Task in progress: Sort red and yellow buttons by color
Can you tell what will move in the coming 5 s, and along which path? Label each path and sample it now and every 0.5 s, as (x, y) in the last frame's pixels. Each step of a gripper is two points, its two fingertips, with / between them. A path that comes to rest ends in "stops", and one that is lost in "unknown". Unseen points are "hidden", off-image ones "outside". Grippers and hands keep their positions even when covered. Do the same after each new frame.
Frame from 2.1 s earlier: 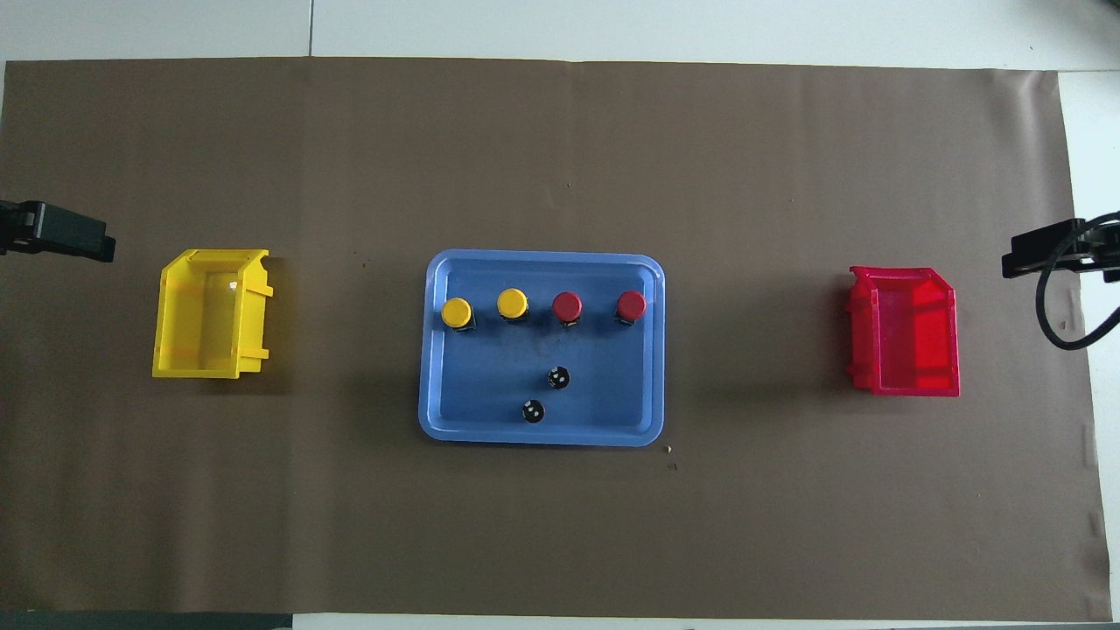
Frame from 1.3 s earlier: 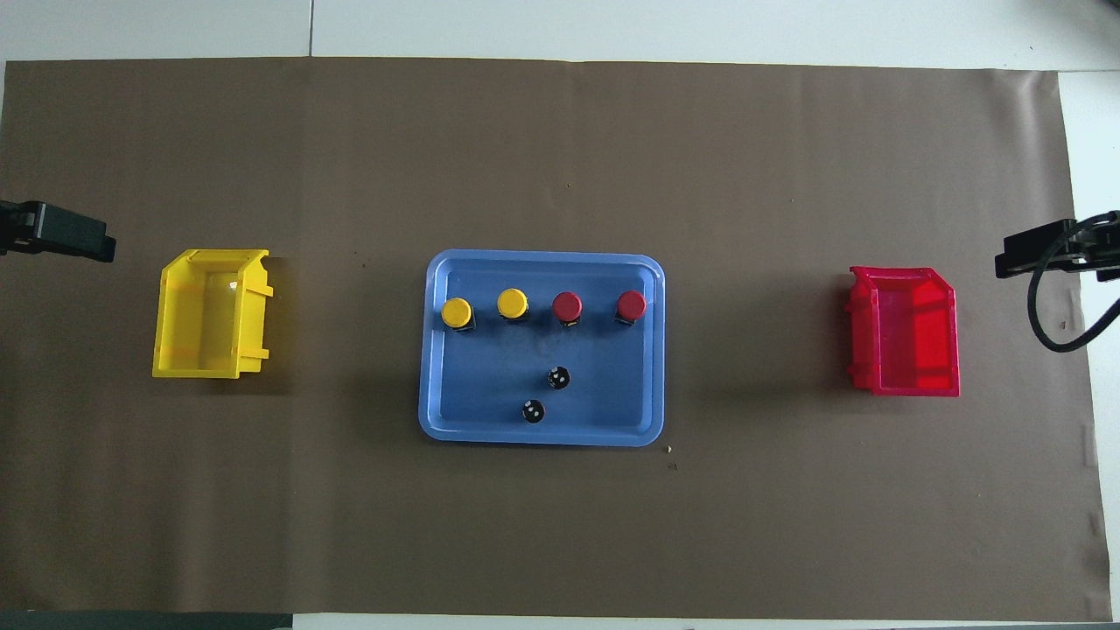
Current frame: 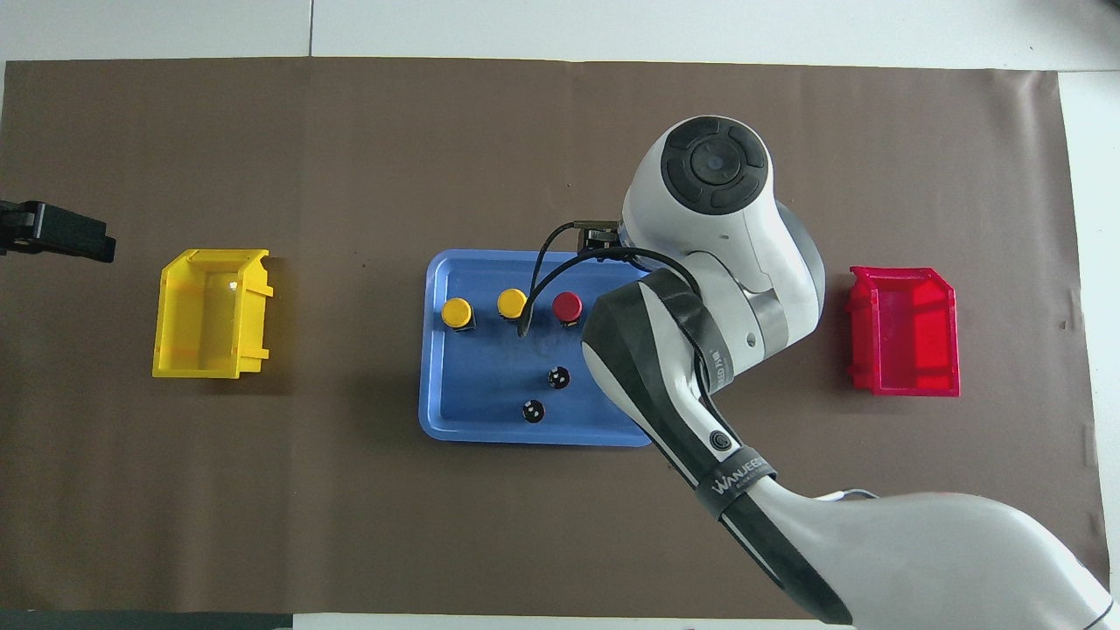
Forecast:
red button: hidden (630, 306) (630, 306) hidden hidden (927, 291) (912, 331) (907, 345) (905, 345) hidden hidden
yellow button: (457, 313) (457, 313) (457, 313) (457, 313) (457, 313) (457, 313) (457, 313) (457, 313) (411, 299) (265, 293) (157, 304)
robot's left gripper: (102, 248)/(1, 242) (102, 248)/(1, 242) (114, 249)/(14, 241) (152, 240)/(54, 245) (403, 286)/(338, 294) (474, 294)/(422, 303) (476, 299)/(424, 308) (475, 303)/(432, 313) (449, 287)/(420, 294) (227, 259)/(192, 260) (165, 303)/(133, 302)
robot's right gripper: (670, 259)/(604, 253) (656, 292)/(603, 287) (657, 302)/(610, 298) (641, 306)/(613, 305) (764, 253)/(731, 255) (957, 283)/(927, 286) (926, 323)/(898, 327) (919, 339)/(891, 343) (930, 337)/(885, 343) (931, 262)/(855, 269) (617, 292)/(545, 286)

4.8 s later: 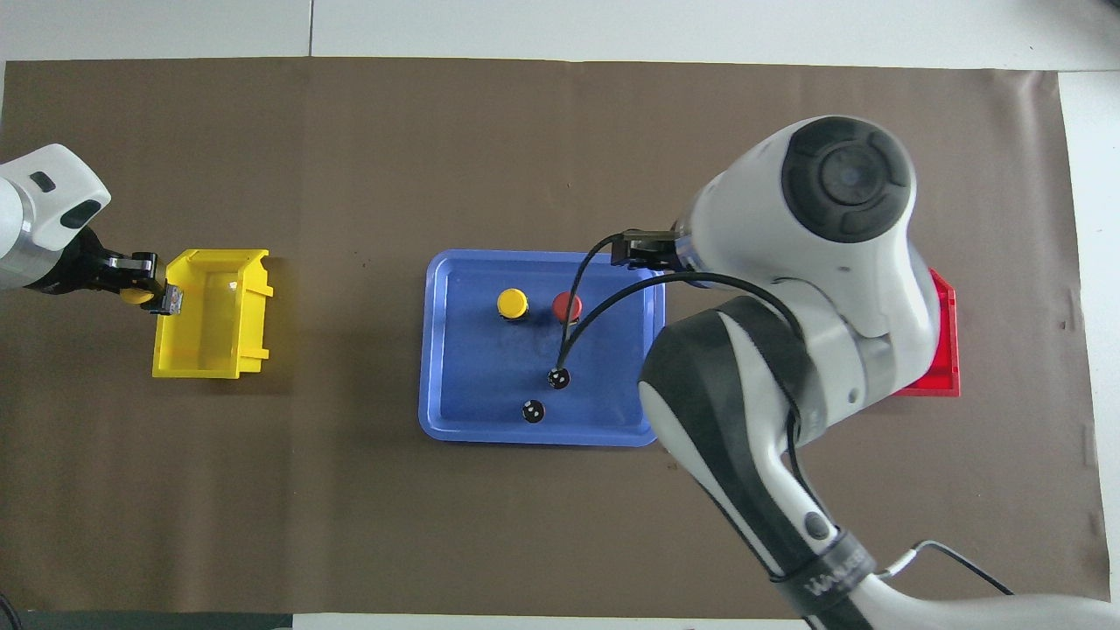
red button: (567, 308) hidden hidden hidden hidden hidden (934, 275) (915, 299) (908, 305) stops
yellow button: (145, 294) (176, 321) (200, 337) stops
yellow button: (513, 304) (513, 304) (513, 304) (513, 304) (513, 304) (513, 304) (513, 304) (513, 304) hidden hidden (403, 248)
robot's left gripper: (155, 285)/(122, 285) (177, 310)/(146, 310) (208, 332)/(180, 331) (217, 333)/(182, 331) (208, 308)/(149, 306) (195, 219)/(110, 220) (484, 249)/(415, 261) (528, 292)/(465, 302) (536, 295)/(474, 306) (528, 294)/(494, 303) (419, 235)/(386, 243)
robot's right gripper: (703, 267)/(626, 262) (606, 295)/(545, 289) (598, 296)/(545, 292) (593, 304)/(545, 301) (596, 299)/(567, 299) (899, 231)/(865, 237) (957, 275)/(927, 283) (936, 294)/(908, 302) (924, 298)/(896, 306) (952, 289)/(891, 307) (1053, 258)/(972, 276)

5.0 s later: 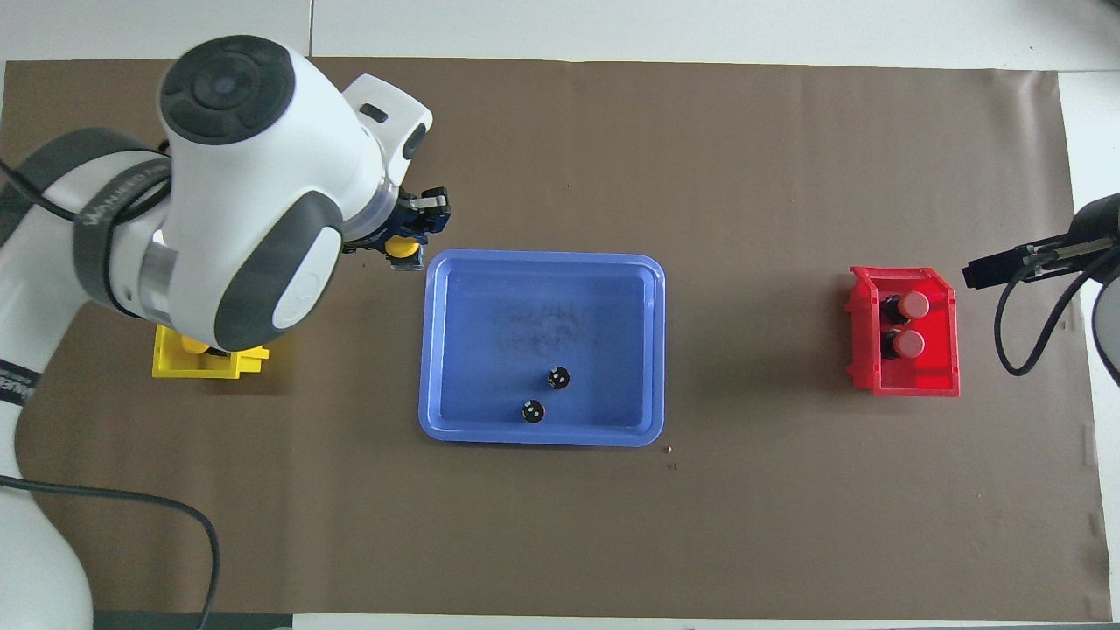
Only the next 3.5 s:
yellow button: (403, 248) (278, 267) (200, 281) (203, 288) stops
robot's left gripper: (412, 234)/(379, 242) (187, 238)/(154, 241) (210, 275)/(182, 279) (208, 276)/(181, 279) (213, 284)/(186, 287) (215, 281)/(186, 284) (213, 268)/(168, 273) (174, 229)/(93, 218)
robot's right gripper: (1057, 259)/(975, 276) outside/(1085, 290) outside/(1069, 285) outside/(1040, 291) outside/(1049, 289) stops

